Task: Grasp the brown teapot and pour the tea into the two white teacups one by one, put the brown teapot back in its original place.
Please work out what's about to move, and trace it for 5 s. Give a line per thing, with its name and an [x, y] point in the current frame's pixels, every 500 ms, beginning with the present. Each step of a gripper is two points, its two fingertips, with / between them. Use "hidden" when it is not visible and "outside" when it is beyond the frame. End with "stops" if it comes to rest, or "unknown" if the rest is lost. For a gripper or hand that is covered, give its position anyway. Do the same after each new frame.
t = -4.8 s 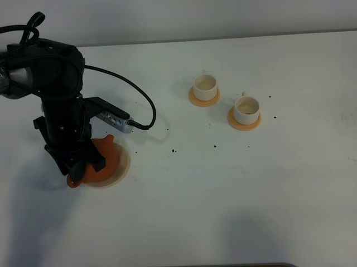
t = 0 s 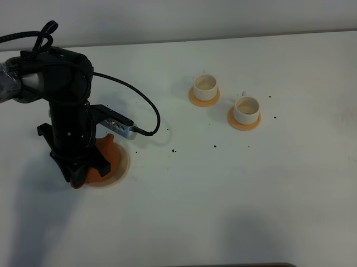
black robot gripper: [70, 181]/[79, 185] [70, 179]/[81, 185] [71, 177]/[83, 184] [70, 175]/[84, 184] [67, 175]/[80, 183] [65, 174]/[78, 182] [66, 171]/[79, 179] [68, 171]/[79, 179] [70, 173]/[80, 179] [74, 175]/[80, 178] [73, 170]/[79, 174]

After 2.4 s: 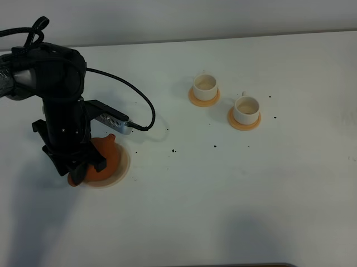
brown teapot: [99, 160] [100, 160] [100, 160] [101, 160] [102, 159] [103, 159] [102, 151] [102, 140] [111, 120] [124, 107] [155, 98]
black robot gripper: [64, 175]/[78, 183] [66, 171]/[79, 179] [68, 171]/[79, 179] [69, 172]/[80, 180] [73, 175]/[80, 179] [73, 172]/[79, 176] [72, 164]/[78, 168] [72, 154]/[78, 158] [82, 135]/[88, 139] [97, 123]/[103, 127] [129, 112]/[135, 116]

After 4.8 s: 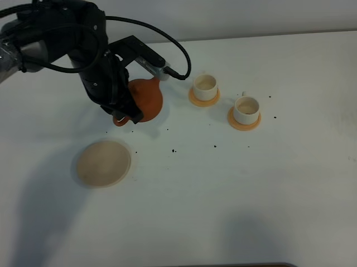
brown teapot: [142, 101] [175, 93] [193, 97] [190, 101] [193, 91] [206, 91] [217, 89] [221, 88] [222, 86] stops
black robot gripper: [116, 116]/[122, 120] [150, 107]/[155, 111] [166, 108]/[172, 112] [162, 110]/[168, 113] [165, 99]/[170, 103] [178, 96]/[183, 100] [190, 91]/[195, 96] [193, 87]/[198, 91] [195, 82]/[200, 86] [195, 79]/[199, 83] [195, 75]/[199, 80]

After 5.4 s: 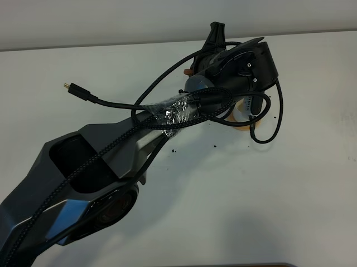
black robot gripper: [195, 73]/[199, 78] [196, 71]/[200, 76] [197, 72]/[201, 77] [196, 69]/[200, 74] [196, 68]/[200, 73] [198, 66]/[201, 71] [199, 64]/[203, 69] [200, 62]/[203, 67] stops

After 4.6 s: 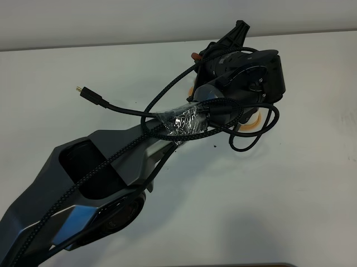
brown teapot: [220, 81] [220, 81] [220, 78] [221, 77] [221, 79] [223, 83] [232, 83] [247, 81] [238, 94] [216, 121] [210, 128]
black robot gripper: [200, 61]/[203, 66] [200, 61]/[204, 65] [201, 57]/[204, 62] [202, 56]/[206, 61] [203, 57]/[206, 62] [201, 66]/[205, 71] [208, 76]/[212, 81] [219, 87]/[224, 92] [208, 104]/[214, 108] [187, 133]/[193, 137] [182, 139]/[188, 143]

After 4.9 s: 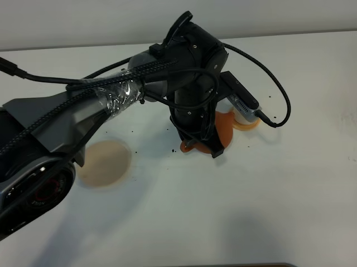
brown teapot: [213, 133] [202, 112] [155, 85] [161, 76] [167, 68] [171, 64] [175, 60] [179, 55] [184, 55] [184, 56] [185, 58]
black robot gripper: [185, 144]/[191, 147] [173, 124]/[178, 128] [127, 97]/[133, 101] [135, 85]/[140, 89] [142, 73]/[147, 77] [146, 65]/[151, 69] [151, 56]/[155, 61] [157, 46]/[161, 51] [162, 42]/[167, 47] [164, 41]/[169, 45] [167, 40]/[172, 44]

